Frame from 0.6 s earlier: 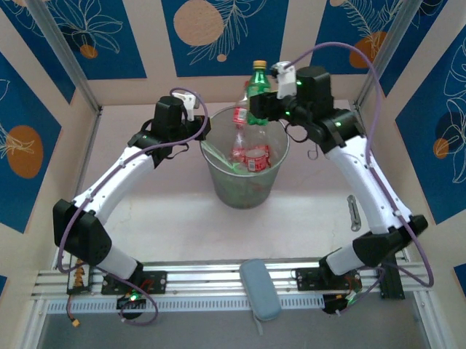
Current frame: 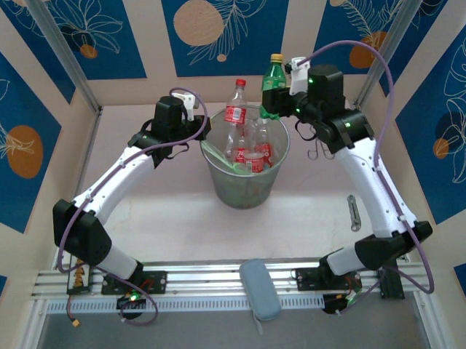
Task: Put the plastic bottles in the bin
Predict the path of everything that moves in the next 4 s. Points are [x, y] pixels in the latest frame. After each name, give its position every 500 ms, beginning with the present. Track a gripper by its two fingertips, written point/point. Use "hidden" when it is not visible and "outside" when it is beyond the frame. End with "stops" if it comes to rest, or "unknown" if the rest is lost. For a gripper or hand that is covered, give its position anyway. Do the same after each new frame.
green bottle with yellow cap: [273, 89] [253, 114] [234, 138] stops
robot's left gripper: [209, 123]/[210, 123] [209, 123]/[210, 123] [208, 123]/[210, 123] [207, 130]/[220, 130] [176, 120]/[203, 122] [117, 175]/[146, 169] [115, 180]/[142, 174] [126, 171]/[152, 168] [135, 167]/[160, 167]
robot's right gripper: [265, 94]/[282, 91] [233, 120]/[246, 111] [230, 127]/[251, 113] [255, 112]/[279, 102] [300, 138]/[327, 141] [309, 163]/[334, 169] [304, 159]/[329, 164] stops

